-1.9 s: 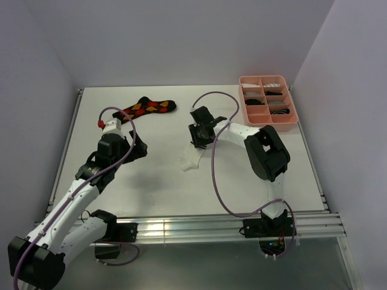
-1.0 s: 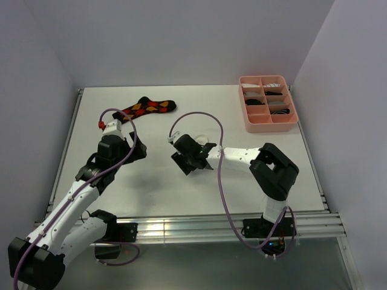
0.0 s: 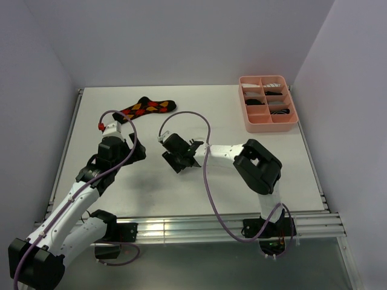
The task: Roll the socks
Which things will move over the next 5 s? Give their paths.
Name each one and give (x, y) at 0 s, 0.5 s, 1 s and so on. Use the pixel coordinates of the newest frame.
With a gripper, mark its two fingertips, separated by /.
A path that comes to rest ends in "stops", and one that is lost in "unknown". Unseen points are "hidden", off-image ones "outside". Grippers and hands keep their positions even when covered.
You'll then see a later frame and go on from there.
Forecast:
robot's left gripper: (124, 153)/(144, 148) (124, 153)/(144, 148) (123, 153)/(142, 147) (123, 154)/(143, 148) (123, 153)/(142, 147) (131, 156)/(147, 151) (145, 161)/(157, 157) (154, 167)/(163, 165) (163, 162)/(170, 160) (166, 159)/(173, 157) (170, 157)/(174, 155)
robot's right gripper: (176, 167)/(184, 161) (174, 169)/(181, 161) (172, 166)/(178, 160) (175, 166)/(179, 161) (176, 164)/(176, 164) (174, 166)/(174, 166) (175, 162)/(175, 162) (177, 165)/(177, 165) stops

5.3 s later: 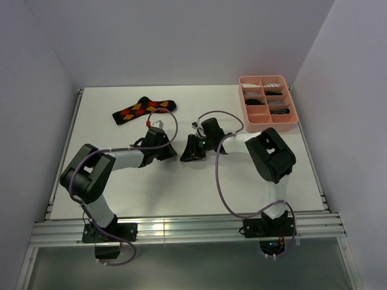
robot's left gripper: (173, 154)/(175, 153) (174, 154)/(176, 153) (174, 154)/(177, 154) (174, 154)/(176, 154) (174, 154)/(176, 154) (173, 156)/(177, 154) (164, 164)/(172, 159) (169, 162)/(173, 159) (170, 160)/(170, 160) (166, 160)/(166, 160) (167, 160)/(167, 160)
robot's right gripper: (181, 159)/(184, 160) (178, 158)/(179, 158) (182, 161)/(184, 161) (184, 157)/(188, 155) (183, 155)/(187, 153) (182, 156)/(182, 156) (180, 160)/(180, 160) (177, 162)/(177, 162) (177, 162)/(177, 163) (173, 155)/(179, 153) (170, 171)/(176, 166)

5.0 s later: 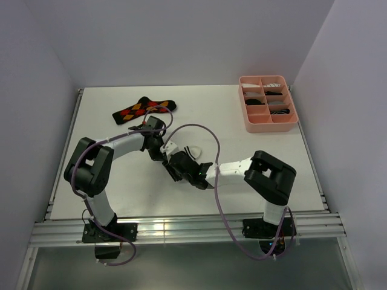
robot's left gripper: (167, 160)/(167, 160) (167, 161)/(167, 161) (168, 161)/(168, 161) (164, 165)/(168, 162) (162, 162)/(169, 155) (167, 169)/(172, 164) (173, 166)/(177, 163) (177, 164)/(179, 162) (176, 160)/(176, 160) (173, 160)/(173, 160) (173, 161)/(173, 161)
robot's right gripper: (170, 170)/(176, 165) (169, 167)/(174, 162) (171, 167)/(172, 166) (174, 169)/(174, 169) (181, 170)/(181, 170) (182, 170)/(182, 170) (182, 170)/(182, 170) (181, 170)/(181, 170) (181, 165)/(183, 165) (176, 166)/(182, 163) (171, 171)/(177, 167)

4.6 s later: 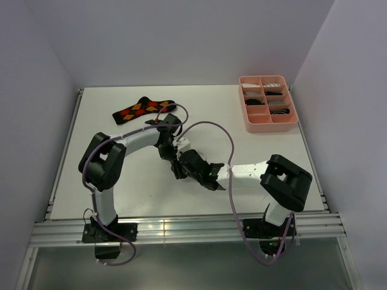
robot's left gripper: (173, 160)/(173, 160) (173, 161)/(173, 161) (173, 160)/(173, 160) (163, 162)/(170, 158) (161, 165)/(171, 158) (166, 170)/(174, 164) (171, 169)/(178, 164) (173, 169)/(178, 165) (179, 165)/(179, 165) (175, 164)/(175, 164) (173, 164)/(173, 164)
robot's right gripper: (172, 168)/(178, 164) (173, 170)/(179, 167) (176, 168)/(177, 168) (179, 169)/(179, 169) (181, 173)/(181, 173) (182, 172)/(182, 172) (182, 172)/(182, 172) (182, 172)/(182, 172) (183, 171)/(184, 172) (179, 166)/(186, 164) (171, 174)/(177, 170)

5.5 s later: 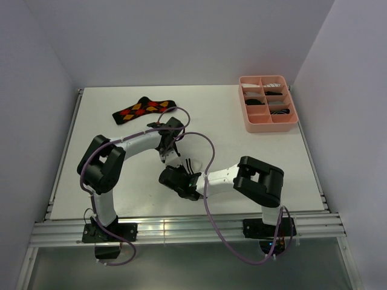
robot's left gripper: (174, 164)/(174, 164) (161, 167)/(173, 160) (166, 167)/(176, 160) (172, 170)/(179, 166) (178, 166)/(178, 166) (178, 163)/(178, 163) (176, 163)/(176, 163) (176, 164)/(176, 164) (168, 166)/(178, 162) (169, 166)/(178, 160) (172, 170)/(180, 165)
robot's right gripper: (178, 173)/(179, 172) (183, 172)/(183, 172) (183, 174)/(183, 174) (183, 175)/(183, 175) (182, 175)/(182, 175) (182, 172)/(187, 171) (174, 174)/(182, 170) (181, 174)/(182, 174) stops

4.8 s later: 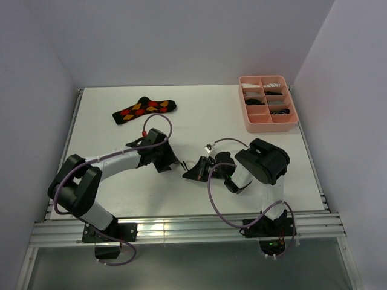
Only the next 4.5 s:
white sock with black stripes: (186, 168) (186, 168) (184, 167) (181, 166) (179, 166) (177, 167) (176, 169) (177, 171) stops
robot's left gripper: (171, 168)/(180, 163) (177, 168)/(178, 167) (174, 162)/(175, 162) (173, 164)/(174, 163) (173, 164)/(174, 164) (173, 163)/(175, 163) (162, 161)/(174, 155) (164, 169)/(174, 163) (168, 169)/(175, 164) (172, 167)/(174, 166)
robot's right gripper: (184, 176)/(184, 176) (183, 176)/(183, 176) (183, 172)/(188, 171) (175, 169)/(182, 165) (174, 176)/(181, 171) (179, 172)/(179, 172) (179, 174)/(179, 174) stops

